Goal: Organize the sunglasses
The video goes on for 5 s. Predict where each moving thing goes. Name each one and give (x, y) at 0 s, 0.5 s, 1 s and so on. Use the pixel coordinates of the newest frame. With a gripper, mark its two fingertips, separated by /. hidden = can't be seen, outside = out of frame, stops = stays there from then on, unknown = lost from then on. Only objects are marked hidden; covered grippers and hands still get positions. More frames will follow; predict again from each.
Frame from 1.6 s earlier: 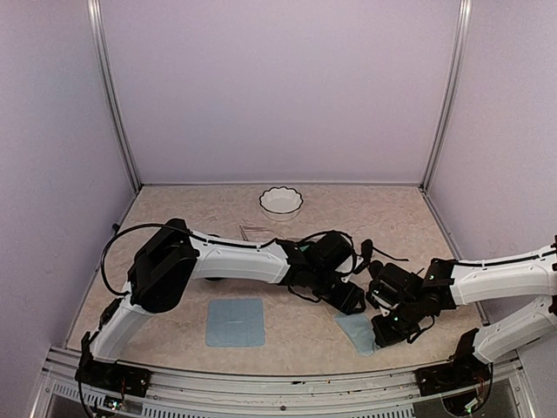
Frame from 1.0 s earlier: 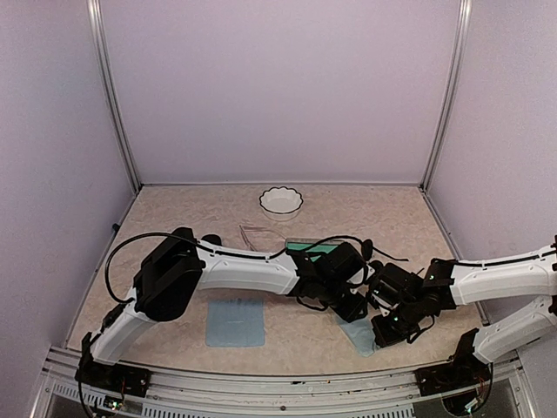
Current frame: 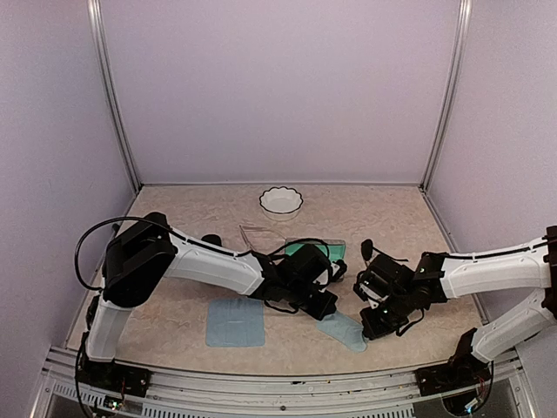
folded light blue cloth: (342, 331) (336, 314) (330, 298) (323, 277) (317, 266) stops
robot's left gripper: (333, 310)/(333, 311) (313, 306)/(313, 306) (313, 284)/(313, 284) (305, 264)/(305, 265) (299, 253)/(300, 253) (298, 256)/(298, 256) (297, 256)/(297, 256) (291, 256)/(301, 257) (289, 250)/(305, 251) (282, 236)/(300, 237) (237, 215)/(270, 213)
robot's right gripper: (365, 333)/(366, 333) (350, 319)/(350, 319) (352, 297)/(353, 297) (345, 273)/(346, 273) (340, 261)/(341, 261) (339, 261)/(339, 261) (337, 261)/(338, 261) (335, 264)/(341, 259) (333, 257)/(341, 252) (337, 244)/(347, 240) (370, 259)/(385, 258)

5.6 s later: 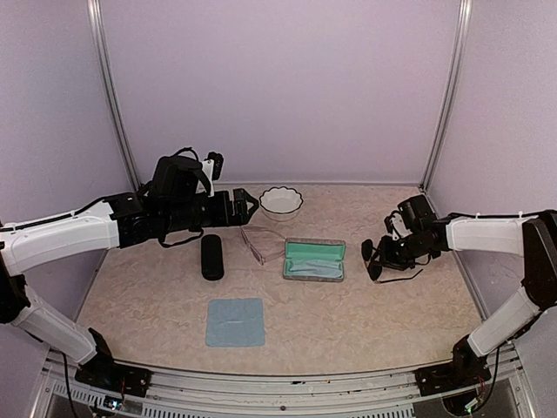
black sunglasses: (384, 262) (382, 261) (379, 245) (356, 221) (331, 240) (331, 247) (329, 258) (317, 262) (307, 254) (304, 246) (308, 236)
robot's left gripper: (224, 207)/(257, 204) (223, 209)/(256, 206) (218, 206)/(251, 202) (209, 190)/(241, 184) (230, 179)/(253, 176) (274, 200)/(285, 197) (311, 208)/(312, 207) (328, 223)/(328, 223) (322, 223)/(322, 223) (294, 206)/(294, 206) (225, 169)/(226, 168)
robot's right gripper: (372, 260)/(381, 263) (374, 264)/(375, 264) (378, 247)/(378, 247) (356, 231)/(357, 231) (344, 253)/(344, 252) (342, 267)/(342, 265) (340, 273)/(339, 272) (327, 277)/(327, 276) (320, 266)/(319, 264) (320, 254)/(320, 252) (329, 245)/(329, 244)

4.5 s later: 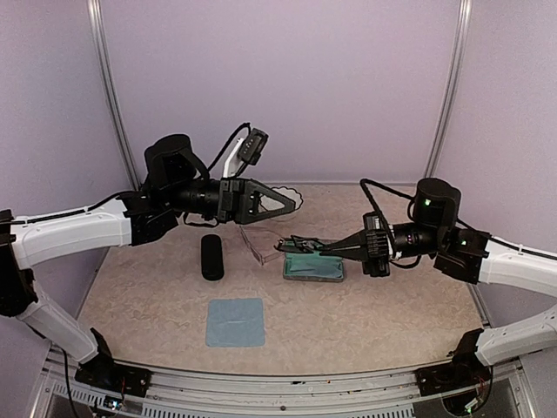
black sunglasses: (304, 246) (308, 236) (310, 254) (314, 259) (313, 261) (313, 262) (313, 268) stops
robot's left gripper: (294, 206)/(294, 206) (225, 169)/(226, 168) (161, 173)/(176, 170) (141, 195)/(169, 191) (141, 202)/(169, 199) (141, 201)/(169, 197) (142, 202)/(170, 198) (142, 200)/(170, 197) (144, 201)/(172, 197) (143, 208)/(171, 205) (142, 208)/(170, 204)
robot's right gripper: (320, 254)/(320, 252) (329, 245)/(329, 244) (331, 264)/(331, 263) (329, 266)/(329, 265) (325, 267)/(325, 266) (325, 268)/(325, 267) (323, 273)/(324, 265) (325, 262)/(327, 250) (333, 208)/(341, 202) (313, 221)/(327, 219) (305, 228)/(325, 227)

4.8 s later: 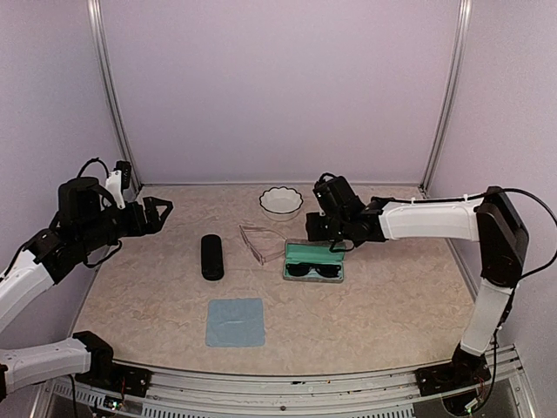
grey glasses case with green lining: (314, 260) (314, 260) (314, 260) (312, 271) (312, 271) (313, 272) (314, 273) (329, 272) (344, 271) (371, 269) (393, 268)
robot's left gripper: (142, 208)/(170, 205) (142, 208)/(170, 204) (141, 208)/(169, 204) (142, 209)/(170, 205) (143, 209)/(171, 205) (143, 209)/(171, 205) (142, 208)/(169, 204) (141, 208)/(168, 203) (141, 208)/(168, 204) (146, 212)/(173, 207) (162, 235)/(190, 226)
robot's right gripper: (307, 226)/(324, 225) (302, 234)/(323, 233) (302, 237)/(322, 237) (300, 264)/(319, 263) (298, 265)/(318, 264) (289, 256)/(308, 253) (260, 262)/(273, 259) (266, 273)/(277, 270) (289, 267)/(300, 265) (347, 260)/(357, 259) (347, 245)/(361, 243)

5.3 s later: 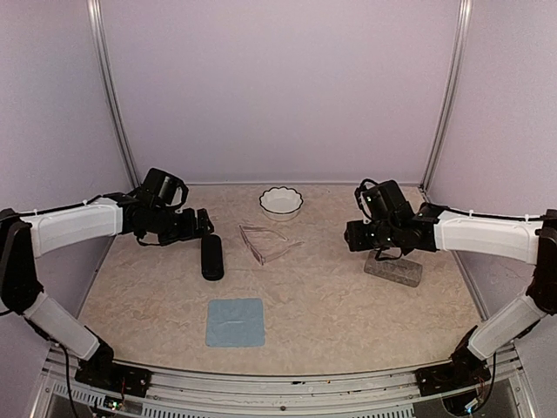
black glasses case with beige lining: (211, 257) (211, 257) (211, 257) (211, 257) (211, 257) (211, 257) (220, 243) (242, 224) (264, 213) (269, 213) (272, 214)
robot's left gripper: (182, 236)/(212, 229) (191, 245)/(224, 244) (193, 252)/(226, 251) (197, 258)/(224, 258) (199, 256)/(222, 256) (200, 255)/(221, 255) (206, 245)/(227, 241) (234, 226)/(250, 220) (257, 214)/(270, 210) (267, 212)/(279, 208) (266, 215)/(277, 211)
robot's right gripper: (346, 236)/(365, 233) (350, 241)/(383, 236) (353, 239)/(388, 236) (355, 242)/(389, 238) (354, 242)/(389, 239) (354, 244)/(389, 240) (344, 239)/(376, 236) (317, 231)/(335, 225) (282, 224)/(293, 223) (275, 222)/(287, 224) (275, 221)/(289, 224)

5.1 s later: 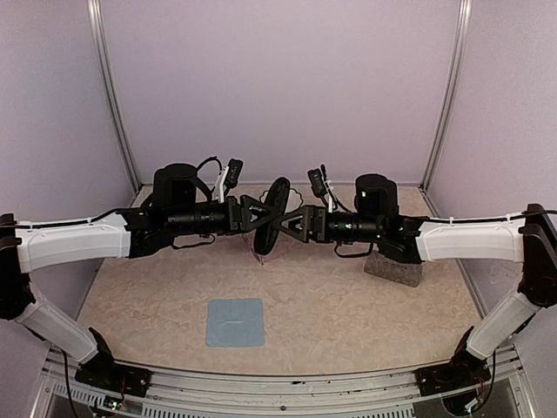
black glasses case with beige lining: (272, 216) (271, 218) (274, 214) (276, 209) (279, 204) (281, 204) (287, 207) (297, 211) (316, 225) (318, 246) (311, 259)
robot's left gripper: (265, 216)/(277, 213) (263, 218)/(274, 214) (260, 213)/(271, 208) (263, 204)/(271, 200) (265, 201)/(271, 196) (267, 202)/(271, 198) (267, 202)/(272, 199) (248, 198)/(261, 189) (185, 182)/(204, 169) (157, 195)/(179, 183) (157, 206)/(181, 196)
robot's right gripper: (275, 222)/(290, 225) (279, 226)/(297, 229) (285, 225)/(305, 228) (299, 219)/(319, 221) (296, 205)/(306, 206) (289, 211)/(292, 212) (290, 210)/(291, 211) (300, 207)/(302, 207) (330, 213)/(332, 211) (326, 232)/(326, 229) (311, 243)/(312, 240)

